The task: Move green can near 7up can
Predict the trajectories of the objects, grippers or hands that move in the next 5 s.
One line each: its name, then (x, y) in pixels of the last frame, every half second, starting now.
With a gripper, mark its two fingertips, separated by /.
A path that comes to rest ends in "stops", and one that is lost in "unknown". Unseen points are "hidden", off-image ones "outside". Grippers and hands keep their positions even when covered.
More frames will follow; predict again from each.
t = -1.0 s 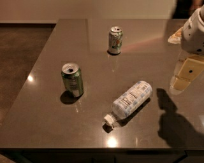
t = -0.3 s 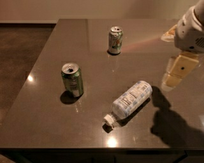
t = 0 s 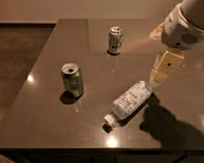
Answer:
green can: (72, 80) (72, 80) (72, 80) (72, 80) (72, 80) (72, 79) (72, 79) (87, 68) (102, 57) (116, 49) (125, 46)
robot gripper: (153, 85)/(150, 36) (128, 85)/(128, 39) (105, 86)/(109, 44) (90, 90)/(96, 49) (76, 94)/(83, 53) (70, 89)/(74, 59) (63, 84)/(66, 65) (78, 71)/(81, 55) (93, 59)/(96, 44) (107, 50)/(111, 37) (117, 46)/(120, 35)

